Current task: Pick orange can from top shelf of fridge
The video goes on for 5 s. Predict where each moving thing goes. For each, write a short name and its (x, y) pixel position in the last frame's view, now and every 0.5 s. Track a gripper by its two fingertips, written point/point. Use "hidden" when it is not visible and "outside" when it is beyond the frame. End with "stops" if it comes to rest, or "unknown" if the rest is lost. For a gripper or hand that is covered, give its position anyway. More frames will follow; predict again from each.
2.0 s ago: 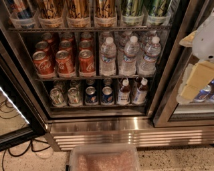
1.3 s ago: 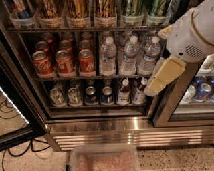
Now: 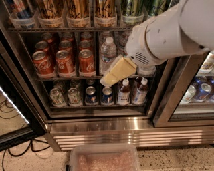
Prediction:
gripper with yellow fingers: (102, 82)/(129, 36) (96, 77)/(126, 30) (90, 71)/(123, 23) (79, 63)/(119, 16) (60, 51)/(112, 8) (49, 43)/(112, 7) (49, 45)/(117, 13) (46, 45)/(117, 16) (45, 40)/(110, 19) (45, 43)/(108, 21) (47, 46)/(107, 24)

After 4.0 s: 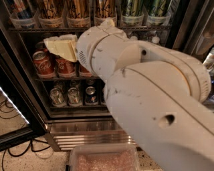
gripper with yellow fingers: (45, 40)/(110, 19) (45, 43)/(108, 21) (47, 46)/(107, 24) (51, 45)/(99, 26) (51, 37)/(91, 21) (48, 32)/(91, 16) (43, 30)/(89, 13) (38, 28)/(86, 12) (34, 26)/(86, 12) (31, 26)/(86, 10) (28, 24)/(85, 8)

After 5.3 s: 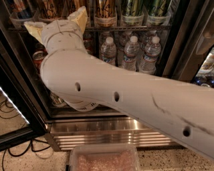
gripper with yellow fingers: (25, 23)/(84, 7) (28, 21)/(84, 6) (32, 18)/(88, 4) (36, 16)/(88, 3) (41, 13)/(90, 2) (39, 12)/(90, 1) (40, 10)/(88, 0) (46, 9)/(87, 1) (51, 6)/(87, 0) (55, 4)/(87, 0) (58, 5)/(89, 0)

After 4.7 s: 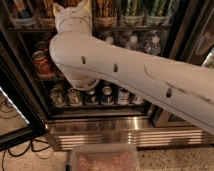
gripper with yellow fingers: (55, 4)/(87, 0) (59, 6)/(91, 0) (60, 6)/(92, 0) (62, 5)/(89, 0) (63, 5)/(88, 0) (63, 3)/(89, 0) (62, 0)/(89, 0) outside outside (68, 0)/(94, 0) (69, 0)/(95, 0)

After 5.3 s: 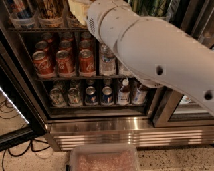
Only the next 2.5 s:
orange LaCroix can: (82, 7) (88, 11) (89, 13) (86, 16) (81, 26) (76, 35)
gripper with yellow fingers: (69, 0)/(95, 0) (75, 5)/(101, 0) (76, 7)/(102, 0) (72, 11)/(98, 4) (66, 24)/(93, 14) (60, 37)/(87, 25)

